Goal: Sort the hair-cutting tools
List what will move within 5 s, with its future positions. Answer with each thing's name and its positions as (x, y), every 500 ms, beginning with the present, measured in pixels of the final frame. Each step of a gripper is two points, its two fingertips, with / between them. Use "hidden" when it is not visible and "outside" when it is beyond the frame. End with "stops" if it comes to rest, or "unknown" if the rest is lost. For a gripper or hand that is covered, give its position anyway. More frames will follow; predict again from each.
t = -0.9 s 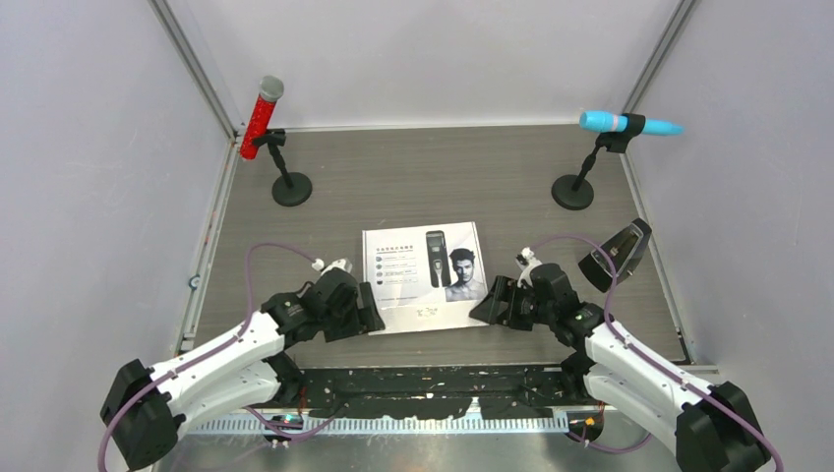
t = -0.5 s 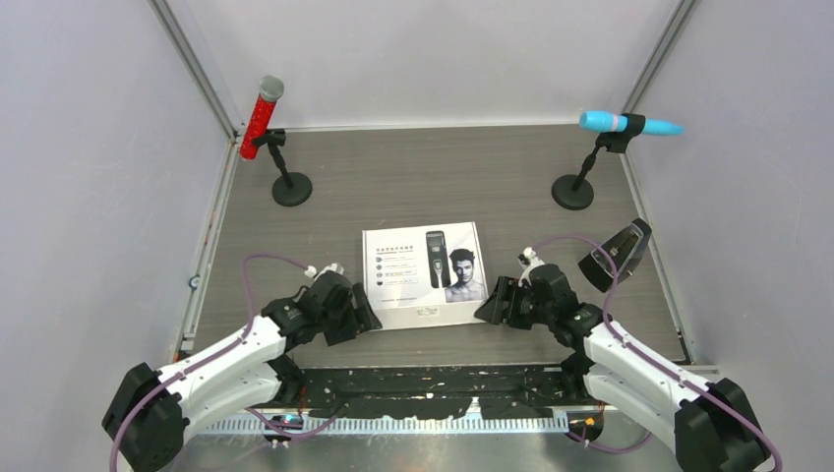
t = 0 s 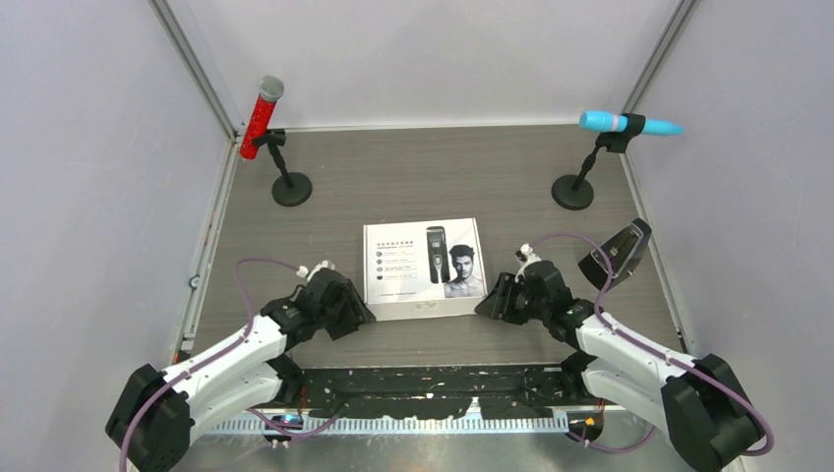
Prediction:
white hair clipper box: (424, 269) (422, 257) (424, 248) (425, 245) (421, 245) (418, 250) (417, 254) (418, 255) (420, 257) stops
robot's left gripper: (356, 326)/(372, 316) (354, 312)/(369, 301) (351, 284)/(366, 273) (357, 279)/(358, 278) (369, 271)/(370, 270) (367, 268)/(370, 266) (383, 306)/(387, 304) (407, 321)/(411, 320) (412, 320)/(417, 318) (412, 320)/(417, 317) (356, 283)/(362, 278)
robot's right gripper: (478, 310)/(491, 313) (480, 306)/(486, 308) (477, 269)/(504, 269) (451, 205)/(481, 199) (433, 212)/(456, 207) (435, 234)/(457, 230) (437, 238)/(460, 236) (439, 242)/(463, 241) (442, 245)/(466, 244) stops

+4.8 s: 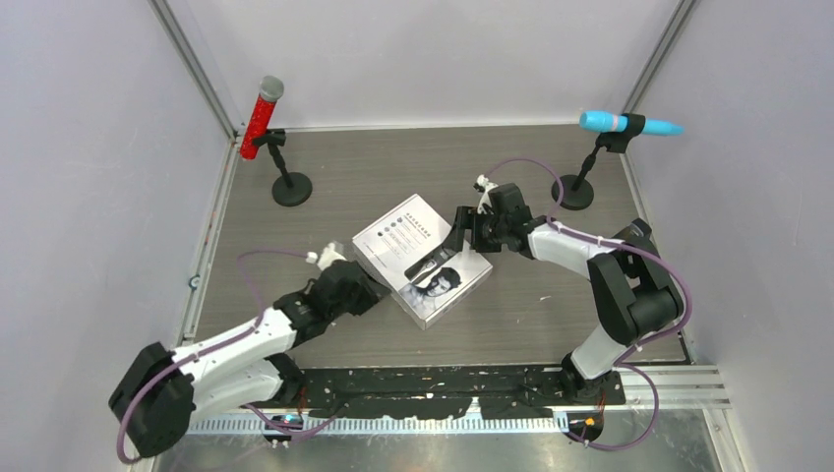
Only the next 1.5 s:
robot's left gripper: (383, 293)/(388, 289) (315, 268)/(332, 255) (218, 261)/(261, 246) (206, 281)/(252, 269)
robot's right gripper: (446, 248)/(470, 247) (460, 240)/(490, 238) (549, 207)/(594, 210) (604, 243)/(651, 254)

